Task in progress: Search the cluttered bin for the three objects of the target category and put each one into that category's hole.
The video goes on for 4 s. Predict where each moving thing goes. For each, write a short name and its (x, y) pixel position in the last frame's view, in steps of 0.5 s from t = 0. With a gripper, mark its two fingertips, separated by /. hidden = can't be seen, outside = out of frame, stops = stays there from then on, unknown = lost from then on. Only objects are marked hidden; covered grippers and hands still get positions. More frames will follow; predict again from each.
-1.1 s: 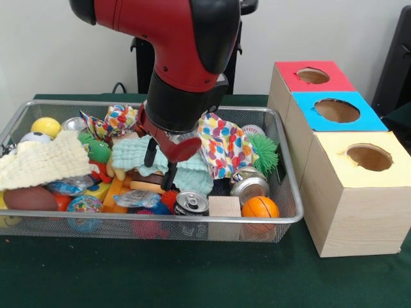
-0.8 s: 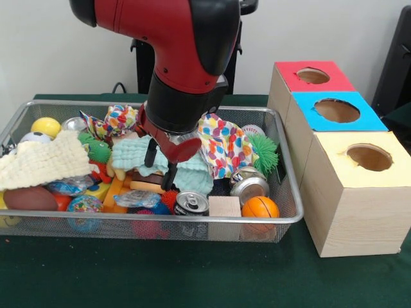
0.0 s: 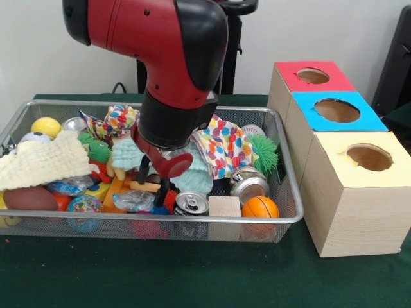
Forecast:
crumpled clear plastic bottle: (135, 201) (132, 203) (130, 204) (123, 206) (119, 208) (116, 211) stops
orange block: (118, 195) (116, 195) (115, 194) (112, 193) (108, 192) (103, 191) stops
gripper: (152, 201)/(139, 184) (148, 208)/(135, 192) (146, 210)/(132, 193) (135, 213)/(121, 196) (132, 212)/(118, 194) (129, 222)/(116, 204) (128, 222)/(116, 204) (127, 224)/(114, 206) (128, 226)/(113, 207)

